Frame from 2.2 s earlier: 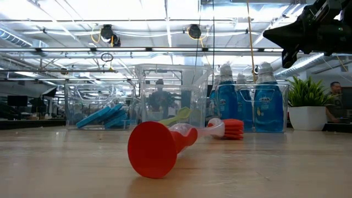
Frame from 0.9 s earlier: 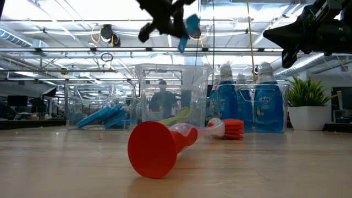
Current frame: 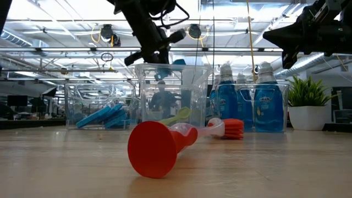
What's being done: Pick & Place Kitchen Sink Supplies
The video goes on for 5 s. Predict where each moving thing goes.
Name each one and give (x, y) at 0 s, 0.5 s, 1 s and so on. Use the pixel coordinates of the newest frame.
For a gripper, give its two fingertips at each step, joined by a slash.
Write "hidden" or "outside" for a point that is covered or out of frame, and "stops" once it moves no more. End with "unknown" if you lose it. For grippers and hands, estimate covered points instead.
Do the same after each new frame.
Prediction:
blue dish brush: (168, 69) (172, 78) (170, 84) (170, 100) (170, 117) (169, 124) stops
robot's left gripper: (170, 74)/(171, 74) (171, 83)/(172, 83) (166, 89)/(168, 89) (167, 89)/(169, 88) (173, 84)/(177, 82) (195, 46)/(199, 41) (192, 13)/(197, 5) (212, 27)/(222, 15) (208, 62)/(236, 37) (200, 103)/(234, 82) (196, 116)/(228, 102)

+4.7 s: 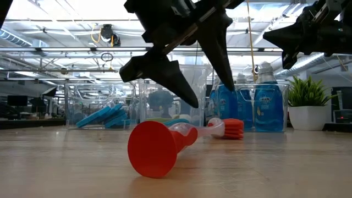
red dish brush: (178, 141) (178, 141) (176, 141) (176, 131) (181, 83) (186, 57) (183, 37) (174, 10) (170, 31) (171, 58) (174, 69)
robot's left gripper: (199, 103)/(230, 85) (190, 134)/(222, 123) (188, 149)/(214, 143) (196, 147)/(203, 146) (234, 85)/(239, 80) (238, 53)/(242, 45) (220, 64)/(226, 58) (174, 1)/outside (172, 32)/(174, 30) (173, 59)/(175, 59) (177, 73)/(179, 73)

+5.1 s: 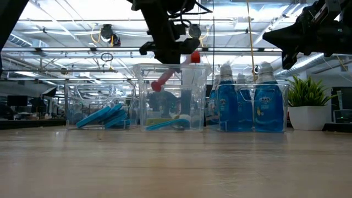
red dish brush: (175, 70) (173, 76) (172, 82) (170, 97) (169, 108) stops
robot's left gripper: (176, 72)/(179, 72) (175, 75)/(177, 76) (173, 82)/(176, 82) (171, 81)/(177, 82) (170, 58)/(181, 58) (162, 25)/(172, 22) (151, 9)/(159, 2) (141, 1)/outside (119, 11)/(123, 1) (98, 26)/(98, 16) (87, 44)/(86, 33)
robot's right gripper: (265, 39)/(265, 39) (265, 39)/(265, 39) (265, 38)/(265, 39) (265, 38)/(265, 39) (265, 38)/(265, 38) (265, 37)/(265, 38) (265, 38)/(265, 38) (275, 25)/(275, 25) (275, 22)/(275, 22) (276, 21)/(275, 21) (276, 18)/(275, 19)

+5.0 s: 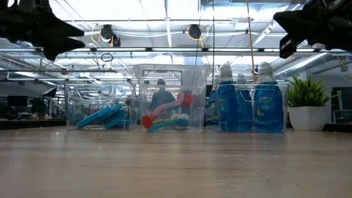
robot's left gripper: (87, 44)/(86, 33) (85, 56)/(82, 46) (83, 63)/(81, 56) stops
robot's right gripper: (276, 18)/(275, 19) (275, 27)/(275, 27) (276, 52)/(276, 52) stops

